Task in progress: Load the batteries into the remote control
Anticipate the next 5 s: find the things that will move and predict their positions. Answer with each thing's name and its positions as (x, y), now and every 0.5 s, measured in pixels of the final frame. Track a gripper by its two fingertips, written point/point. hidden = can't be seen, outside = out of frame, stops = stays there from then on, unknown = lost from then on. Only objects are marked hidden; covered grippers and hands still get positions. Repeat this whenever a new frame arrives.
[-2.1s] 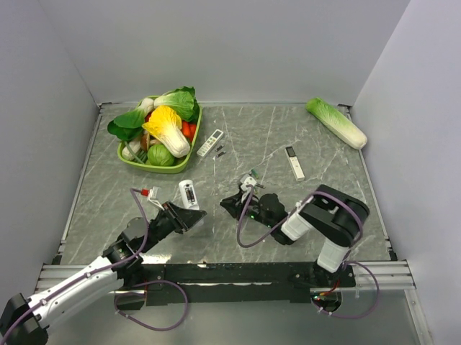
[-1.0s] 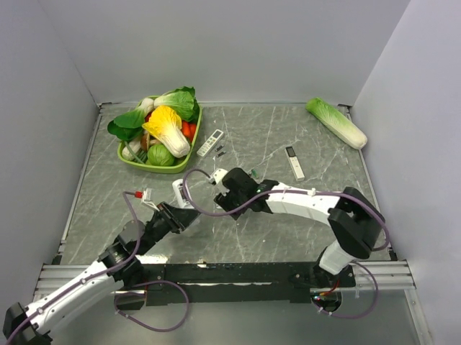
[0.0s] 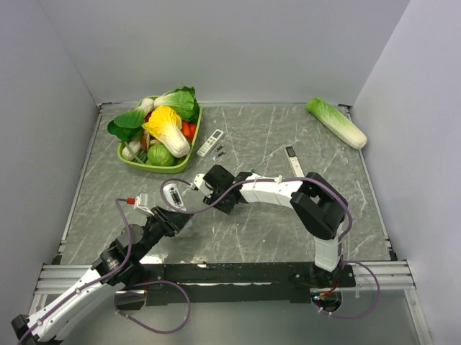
robot's right gripper: (223, 209)/(226, 202) (229, 200)/(229, 200) (234, 197)/(238, 193) (226, 193)/(230, 186) (230, 201)/(233, 193) (230, 200)/(232, 194) (227, 200)/(228, 198) (231, 196)/(235, 193) (224, 192)/(230, 186) (226, 197)/(232, 191) (225, 198)/(229, 193)

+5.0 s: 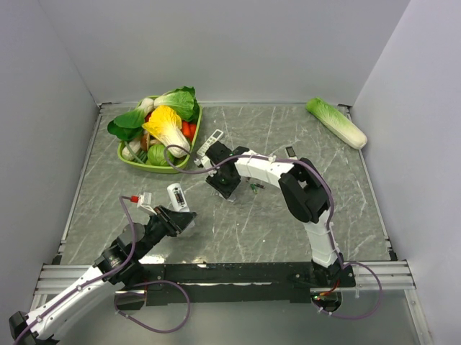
white remote control: (181, 205) (180, 205) (179, 205) (178, 206) (178, 205) (180, 204) (183, 203) (187, 203) stops
white battery cover: (228, 196) hidden hidden hidden (243, 193) stops
robot's right gripper: (225, 198)/(230, 193) (229, 192)/(229, 192) (251, 184)/(251, 184) (238, 200)/(242, 193) (238, 194)/(255, 180) (235, 188)/(252, 174) (232, 187)/(243, 177) (233, 193)/(242, 185) (234, 194)/(240, 187) stops

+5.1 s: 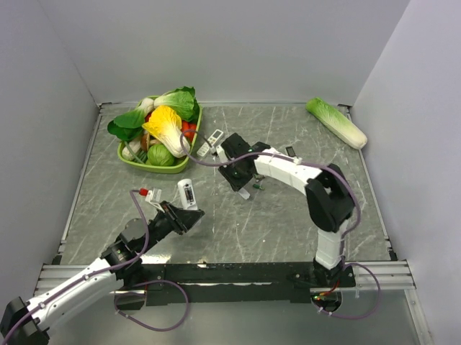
white remote control: (189, 201) (191, 198) (193, 194) (193, 192) (191, 191) stops
white battery cover: (243, 193) hidden (205, 175) (200, 175) (194, 178) (191, 181) (189, 182) stops
robot's left gripper: (200, 210)/(203, 211) (200, 206)/(203, 208) (204, 203)/(206, 205) stops
robot's right gripper: (234, 190)/(239, 186) (215, 177)/(221, 173) (205, 171)/(211, 167) (196, 171)/(203, 168) (188, 178)/(195, 175) (187, 181)/(194, 177) (186, 183)/(193, 180) stops

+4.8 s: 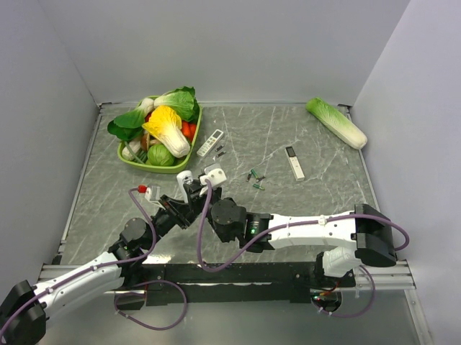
white remote control: (189, 192) (189, 193) (189, 193) (191, 192) (191, 192) (191, 192) (189, 190) (191, 191) (197, 195) (201, 198) (203, 199)
white battery cover: (187, 183) (187, 183) (188, 183) (189, 184) (189, 184) (190, 184) (187, 182) (188, 183) (195, 188) (200, 191) (201, 193)
robot's left gripper: (202, 200)/(205, 202) (203, 201)/(205, 202) (204, 201)/(206, 203) (205, 201)/(207, 202) (206, 200)/(208, 202) (207, 201)/(208, 202) (204, 198)/(205, 198) (204, 199)/(205, 199) (211, 207)/(212, 209) (214, 211)/(215, 213) (215, 213)/(216, 215)
robot's right gripper: (185, 184)/(192, 180) (184, 183)/(192, 180) (185, 183)/(192, 180) (185, 185)/(195, 181) (184, 185)/(196, 181) (182, 187)/(196, 181) (179, 189)/(200, 180) (186, 181)/(209, 168) (193, 185)/(208, 171) (195, 189)/(204, 182) (196, 191)/(198, 188)

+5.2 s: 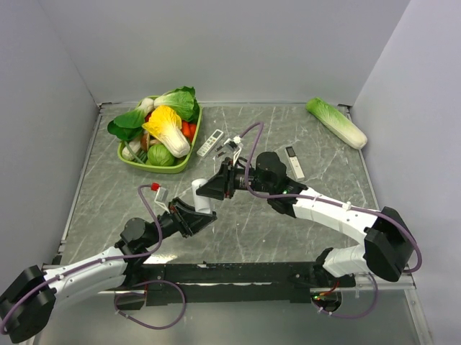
white remote control: (203, 200) (204, 201) (206, 203) (207, 205) (211, 200) (216, 193) (234, 205) (241, 218) (243, 218) (245, 217) (256, 203)
white battery cover: (202, 193) (203, 195) (205, 197) (207, 198) (212, 193) (218, 186) hidden hidden hidden hidden hidden
robot's left gripper: (215, 213)/(216, 215) (216, 215)/(217, 218) (217, 216)/(217, 219) (219, 219)/(219, 222) (219, 219)/(219, 222) (221, 206)/(223, 209) (234, 217)/(237, 222) (236, 219)/(238, 224) (234, 211)/(236, 217) (234, 213)/(236, 219) (219, 201)/(232, 225)
robot's right gripper: (196, 191)/(199, 189) (196, 196)/(200, 190) (203, 196)/(208, 185) (202, 190)/(206, 186) (202, 191)/(205, 187) (217, 189)/(229, 175) (255, 193)/(272, 179) (255, 211)/(269, 197) (247, 226)/(257, 212) (248, 225)/(252, 217) (255, 210)/(263, 204)

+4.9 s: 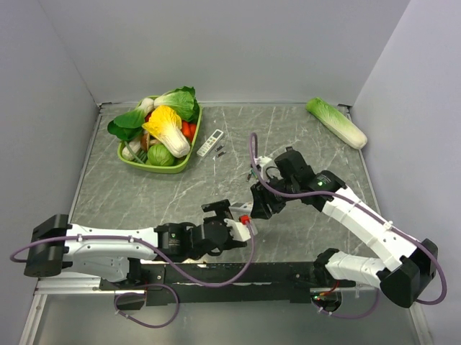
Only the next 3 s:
white remote control: (246, 208) (305, 174) (323, 180) (333, 191) stops
robot's left gripper: (222, 202)/(233, 227) (184, 176)/(208, 187) (157, 176)/(179, 175) (135, 173)/(159, 170) (130, 175)/(154, 170) (99, 173)/(125, 164) (94, 176)/(119, 166)
robot's right gripper: (252, 215)/(259, 208) (299, 180)/(312, 183) (330, 186)/(341, 193) (326, 195)/(339, 203) (328, 181)/(349, 195) (354, 158)/(378, 173) (351, 175)/(379, 185)

